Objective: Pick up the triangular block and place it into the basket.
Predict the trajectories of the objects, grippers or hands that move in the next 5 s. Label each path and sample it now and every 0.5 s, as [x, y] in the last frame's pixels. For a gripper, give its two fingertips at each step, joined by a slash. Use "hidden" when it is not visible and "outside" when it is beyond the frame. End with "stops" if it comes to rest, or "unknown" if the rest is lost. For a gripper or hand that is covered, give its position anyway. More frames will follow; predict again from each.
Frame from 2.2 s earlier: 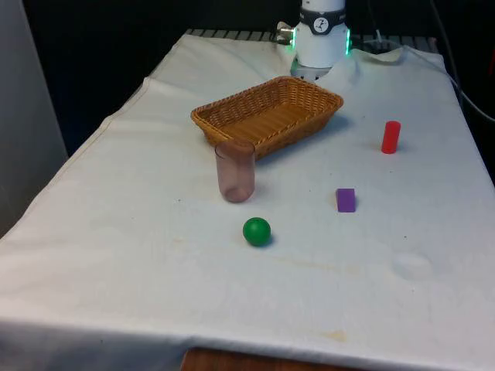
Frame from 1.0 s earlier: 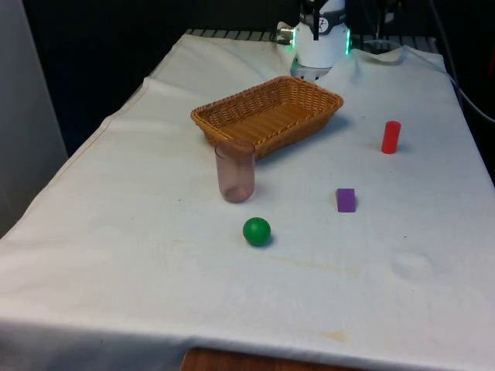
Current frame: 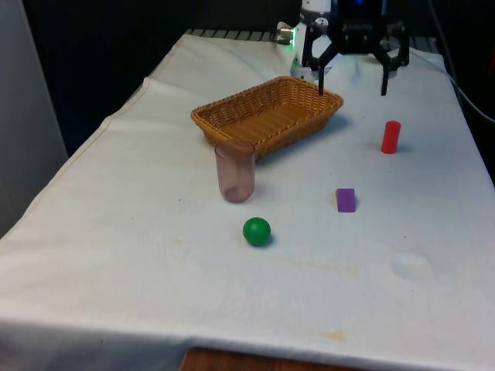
purple triangular block: [346, 200] [346, 200] [346, 200] [346, 200] [346, 200] [346, 200] [346, 200] [344, 200] [343, 193] [348, 166] [349, 135]
black two-finger gripper: [321, 95]/[383, 95] [320, 119]/[380, 120] [319, 143]/[376, 146] [317, 163]/[373, 166] [316, 176]/[371, 179] [316, 183]/[370, 185] [315, 190]/[367, 192] [322, 199]/[360, 201] [331, 196]/[353, 197] [336, 170]/[359, 171] [336, 139]/[360, 140]

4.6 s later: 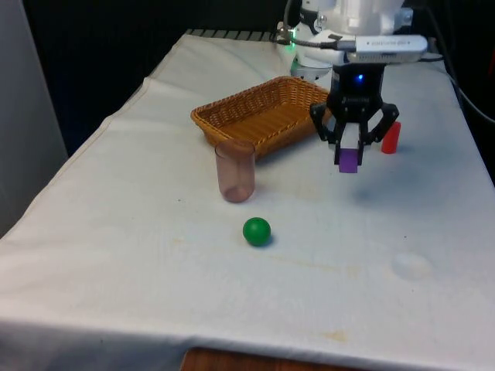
purple triangular block: [349, 161] [349, 128] [335, 105] [317, 94] [297, 91] [276, 87] [265, 96] [260, 107] [257, 113] [251, 114] [252, 118]
black two-finger gripper: [336, 165]/[360, 165] [336, 133]/[360, 134] [323, 110]/[347, 111] [306, 99]/[329, 99] [286, 95]/[307, 95] [266, 92]/[287, 91] [256, 100]/[275, 100] [251, 111]/[269, 111] [248, 117]/[276, 117] [242, 114]/[287, 114] [243, 111]/[288, 111]

